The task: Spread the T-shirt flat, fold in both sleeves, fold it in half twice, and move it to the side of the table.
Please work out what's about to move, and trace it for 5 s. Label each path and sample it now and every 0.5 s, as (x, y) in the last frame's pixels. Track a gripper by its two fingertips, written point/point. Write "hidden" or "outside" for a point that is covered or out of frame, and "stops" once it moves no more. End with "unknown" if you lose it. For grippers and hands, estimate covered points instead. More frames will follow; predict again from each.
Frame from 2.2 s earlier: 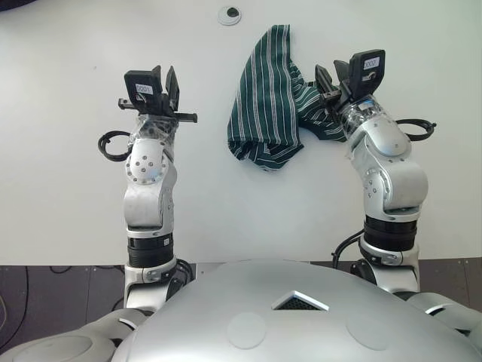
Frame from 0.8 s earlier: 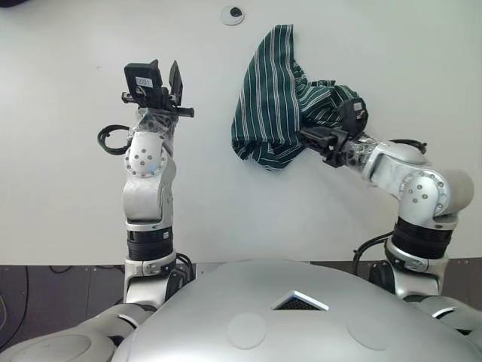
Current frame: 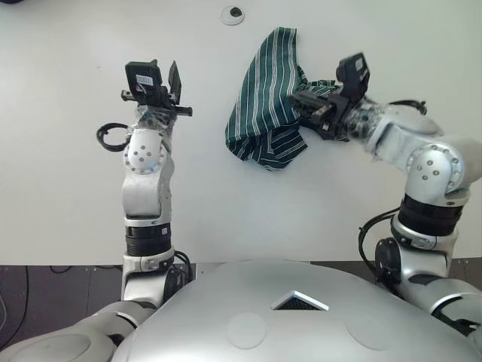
green striped T-shirt: (282, 106) (284, 113) (283, 121) (285, 127) (285, 132) (285, 132) (285, 132) (280, 124) (264, 103) (249, 67) (249, 29)
left gripper: (155, 60)/(174, 61) (220, 55)/(233, 60) (291, 74)/(294, 78) (277, 89)/(283, 91) (267, 84)/(273, 85) (261, 70)/(267, 73) (265, 78)/(270, 82) (247, 49)/(250, 52) (230, 16)/(233, 19) outside outside
right gripper: (289, 100)/(291, 96) (270, 111)/(272, 106) (252, 149)/(252, 146) (247, 166)/(248, 162) (246, 177)/(246, 173) (247, 179)/(248, 175) (248, 182)/(249, 178) (253, 169)/(254, 165) (270, 127)/(271, 122) (287, 86)/(288, 81) outside

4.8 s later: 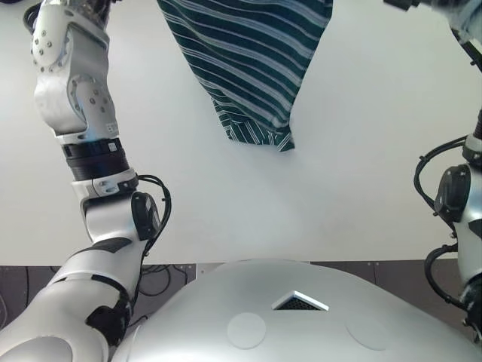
green striped T-shirt: (250, 41) (249, 11) (244, 7) (240, 18) (236, 55) (234, 97) (235, 139) (237, 144) (237, 144) (239, 143) (245, 141)
left gripper: outside outside outside outside outside (156, 89)/(158, 94) (174, 205)/(175, 212) (167, 164)/(171, 173) (181, 111)/(183, 115) (182, 122)/(184, 126) (176, 120)/(179, 123)
right gripper: outside outside outside outside outside (347, 85)/(345, 79) (331, 217)/(327, 209) (312, 170)/(308, 160) (295, 87)/(297, 84) (300, 111)/(302, 107) (322, 114)/(323, 110)

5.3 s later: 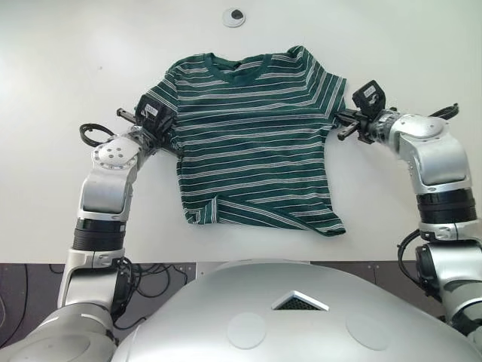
green striped T-shirt: (249, 139) (263, 142) (259, 140) (254, 137) (250, 135) (249, 132) (250, 133) (251, 135) (254, 138) stops
left gripper: (172, 119)/(175, 122) (156, 89)/(160, 91) (157, 90)/(161, 93) (158, 92)/(162, 94) (159, 94)/(163, 96) (121, 102)/(138, 103) (145, 107)/(159, 109) (184, 112)/(192, 114) (214, 113)/(217, 116) (210, 108)/(213, 111) (209, 106)/(213, 109)
right gripper: (334, 116)/(336, 112) (340, 38)/(343, 33) (340, 56)/(344, 51) (341, 73)/(344, 69) (341, 90)/(344, 87) (319, 71)/(322, 67) (281, 110)/(283, 105) (239, 163)/(240, 159) (215, 216)/(213, 212) (224, 204)/(222, 201) (224, 213)/(222, 209)

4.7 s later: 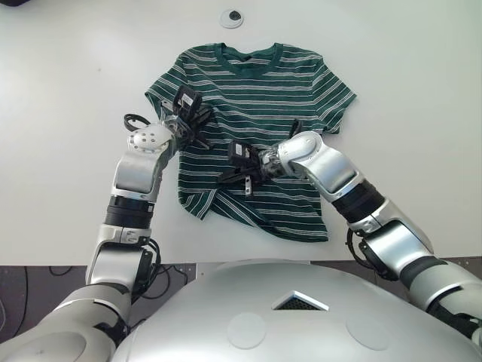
green striped T-shirt: (252, 137) (250, 140) (250, 143) (250, 144) (250, 144) (251, 144) (255, 146) (255, 146) (253, 146) stops
left gripper: (209, 108)/(212, 111) (209, 104)/(213, 107) (170, 102)/(174, 105) (145, 105)/(151, 105) (149, 103)/(153, 102) (151, 88)/(154, 87) (203, 85)/(207, 86) (183, 63)/(189, 59) (184, 64)/(190, 60) (185, 65)/(192, 62) (180, 107)/(187, 114)
right gripper: (218, 183)/(217, 179) (227, 233)/(225, 229) (238, 116)/(239, 112) (257, 87)/(259, 83) (263, 90)/(263, 85) (264, 92)/(264, 87) (291, 75)/(293, 70) (349, 94)/(347, 87) (322, 98)/(322, 92) (296, 102)/(296, 97) (304, 128)/(307, 116)

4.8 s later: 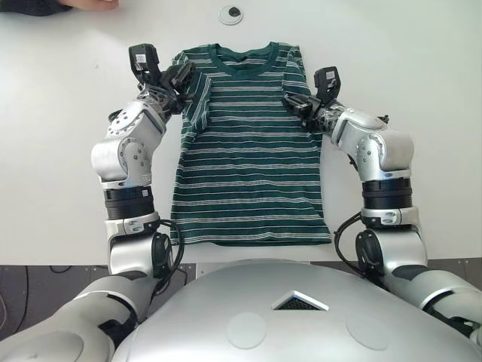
green striped T-shirt: (249, 147) (249, 147) (250, 148) (250, 148) (249, 150) (244, 113) (241, 90) (242, 92) (243, 100) (243, 118) (243, 127)
left gripper: (186, 66)/(194, 63) (172, 167)/(177, 190) (181, 198)/(182, 225) (191, 214)/(191, 229) (188, 214)/(188, 219) (169, 99)/(171, 104) (169, 51)/(171, 55) (174, 29)/(184, 36) (202, 87)/(208, 92) (211, 111)/(213, 115) (199, 129)/(200, 140)
right gripper: (282, 102)/(285, 96) (336, 168)/(340, 146) (330, 223)/(327, 199) (309, 227)/(308, 219) (318, 230)/(317, 223) (309, 105)/(312, 100) (303, 51)/(307, 47) (299, 24)/(306, 18) (294, 67)/(297, 62) (274, 140)/(274, 135) (288, 168)/(287, 156)

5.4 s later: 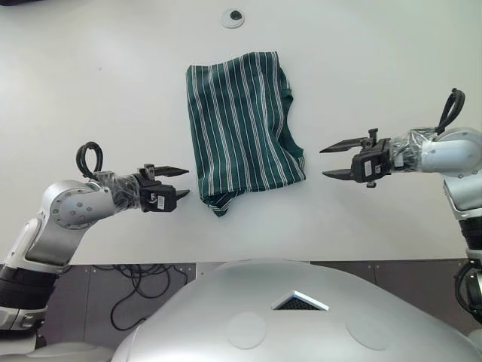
green striped T-shirt: (243, 128) (243, 128) (243, 128) (241, 130) (237, 118) (232, 97) (234, 94) (235, 95) (297, 88) (392, 86) (399, 99)
left gripper: (189, 171)/(190, 191) (202, 173)/(198, 191) (207, 175)/(203, 193) (212, 189)/(209, 200) (199, 155)/(199, 160) (176, 84)/(178, 90) (169, 81)/(173, 80) (141, 64)/(148, 62) (130, 74)/(138, 71) (116, 79)/(124, 75) (114, 80)/(122, 76)
right gripper: (322, 173)/(319, 152) (299, 161)/(294, 146) (299, 167)/(292, 154) (288, 174)/(283, 167) (277, 135)/(276, 130) (262, 69)/(264, 64) (270, 61)/(272, 57) (256, 38)/(261, 33) (308, 75)/(311, 71) (413, 70)/(418, 64) (428, 64)/(435, 57)

